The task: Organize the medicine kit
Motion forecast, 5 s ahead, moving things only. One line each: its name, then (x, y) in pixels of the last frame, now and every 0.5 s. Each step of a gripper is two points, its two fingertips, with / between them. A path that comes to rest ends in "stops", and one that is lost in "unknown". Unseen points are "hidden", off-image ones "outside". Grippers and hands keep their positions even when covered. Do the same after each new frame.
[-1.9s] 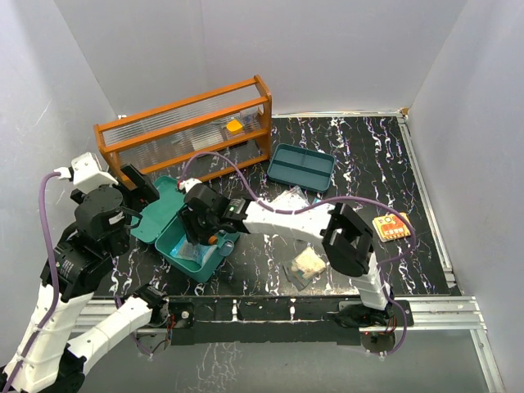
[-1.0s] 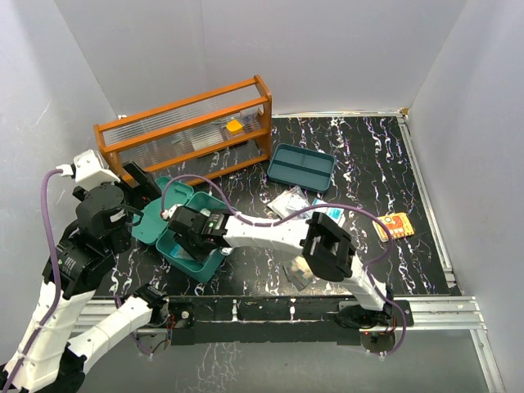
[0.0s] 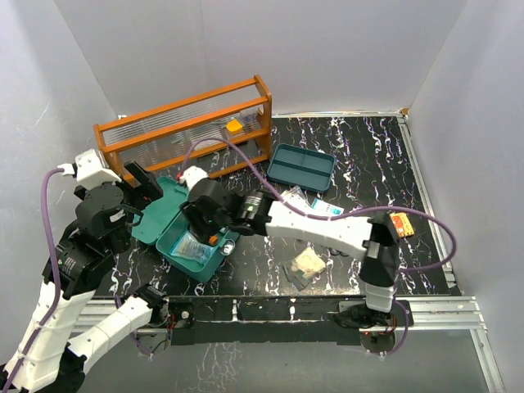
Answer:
clear bag of beige gloves: (305, 268) (305, 268) (303, 268) (299, 267) (297, 267) (297, 267) (296, 266) (294, 265) (291, 263) (284, 250) (265, 210)
robot's left gripper: (122, 186)/(152, 171) (158, 177)/(189, 175) (222, 185)/(243, 196) (252, 208)/(270, 217) (263, 227)/(283, 234) (276, 257)/(292, 264) (280, 258)/(293, 263) (282, 258)/(294, 262) (285, 257)/(290, 259) (280, 246)/(283, 247) (260, 208)/(264, 208)
robot's right gripper: (194, 229)/(205, 220) (271, 196)/(291, 193) (300, 232)/(320, 237) (298, 246)/(315, 254) (298, 232)/(314, 239) (316, 246)/(329, 253) (305, 264)/(317, 267) (303, 263)/(312, 265) (300, 261)/(308, 262) (305, 239)/(319, 243) (310, 220)/(324, 225)

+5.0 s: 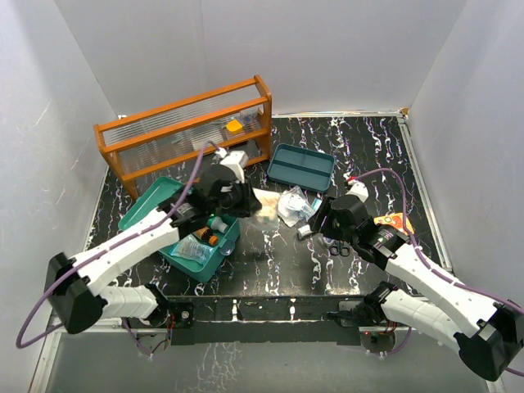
clear bag of beige gloves: (264, 207) (215, 234) (206, 239) (207, 239) (208, 238) (206, 236) (198, 234) (190, 245) (186, 244) stops
robot's left gripper: (257, 205)/(262, 206) (202, 194)/(207, 192) (191, 221)/(210, 217) (196, 223)/(213, 221) (204, 231)/(213, 229) (209, 235)/(210, 234) (195, 226)/(196, 225) (183, 241)/(184, 240) (171, 236)/(182, 233) (173, 227)/(184, 222) (171, 238)/(180, 232)
robot's right gripper: (310, 220)/(324, 225) (305, 221)/(319, 225) (299, 222)/(313, 226) (298, 222)/(311, 225) (298, 222)/(311, 225) (298, 221)/(311, 225) (297, 220)/(310, 224) (296, 221)/(309, 225) (295, 220)/(309, 224) (294, 214)/(307, 218) (296, 227)/(309, 230)

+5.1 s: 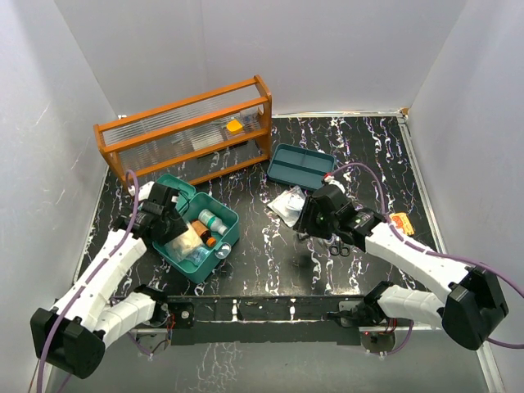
robot's left gripper: (171, 235)/(181, 229) (182, 226)/(185, 225) (176, 221)/(184, 216) (178, 229)/(184, 226) (173, 245)/(180, 241) (171, 228)/(178, 223) (175, 234)/(180, 231) (174, 237)/(181, 234) (180, 213)/(196, 206) (209, 198)/(230, 194) (213, 195)/(233, 192)
robot's right gripper: (295, 227)/(307, 230) (292, 228)/(303, 231) (291, 227)/(302, 230) (291, 227)/(301, 230) (291, 227)/(301, 230) (291, 227)/(301, 230) (291, 226)/(302, 229) (294, 202)/(308, 205) (295, 200)/(316, 198) (293, 199)/(313, 199) (293, 204)/(306, 204)

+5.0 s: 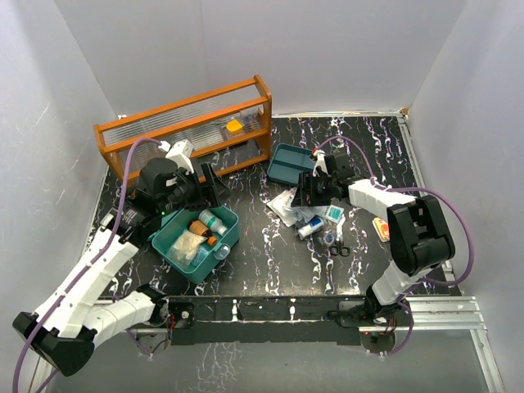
clear bag of small sachets: (298, 207) (296, 200) (287, 193) (262, 201) (258, 202) (255, 203) (243, 206) (216, 217) (189, 235) (186, 247) (185, 251)
robot's left gripper: (212, 195)/(233, 192) (217, 194)/(237, 192) (229, 201)/(247, 196) (244, 208)/(260, 203) (250, 210)/(260, 206) (255, 208)/(257, 207) (245, 211)/(246, 211) (203, 211)/(204, 210) (185, 233)/(186, 232) (172, 243)/(180, 237) (173, 233)/(181, 229)
robot's right gripper: (292, 204)/(306, 204) (300, 202)/(303, 202) (295, 185)/(297, 186) (267, 201)/(268, 202) (264, 199)/(265, 200) (261, 199)/(262, 201) (266, 205)/(274, 210) stops

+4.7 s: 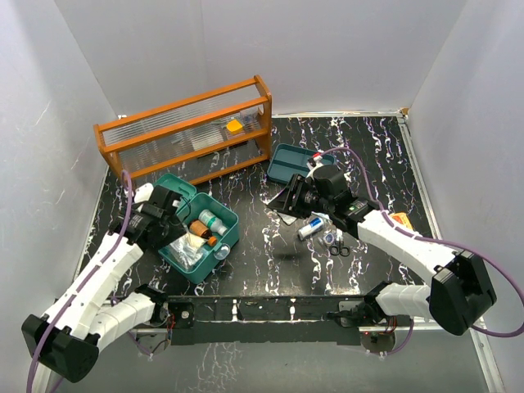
white gauze packet: (286, 207) (286, 207) (286, 207) (286, 207) (286, 207) (286, 207) (286, 207) (284, 206) (281, 202) (275, 196) (277, 197)
robot's left gripper: (167, 239)/(178, 232) (178, 238)/(187, 234) (173, 249)/(188, 240) (171, 248)/(187, 238) (174, 221)/(194, 211) (197, 198)/(215, 197) (190, 189)/(209, 190) (183, 186)/(205, 185) (185, 192)/(209, 188) (209, 201)/(229, 196) (252, 213)/(269, 209)
robot's right gripper: (269, 205)/(277, 209) (268, 204)/(276, 208) (269, 207)/(277, 210) (269, 207)/(277, 210) (280, 204)/(290, 207) (291, 198)/(308, 199) (295, 203)/(308, 203) (296, 202)/(302, 202) (296, 204)/(298, 204) (290, 194)/(291, 194) (292, 203)/(293, 204)

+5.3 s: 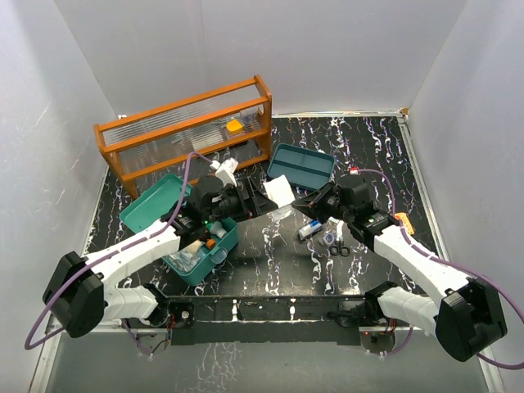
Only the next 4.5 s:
white gauze packet: (279, 197) (280, 202) (279, 206) (275, 210) (248, 218) (215, 230) (184, 241) (184, 248) stops
robot's left gripper: (262, 210)/(277, 206) (271, 206)/(279, 203) (272, 205)/(278, 203) (270, 207)/(272, 206) (229, 195)/(231, 193) (185, 217)/(187, 215) (180, 234)/(183, 233) (172, 244)/(175, 242) (169, 242)/(172, 240) (155, 234)/(169, 227)

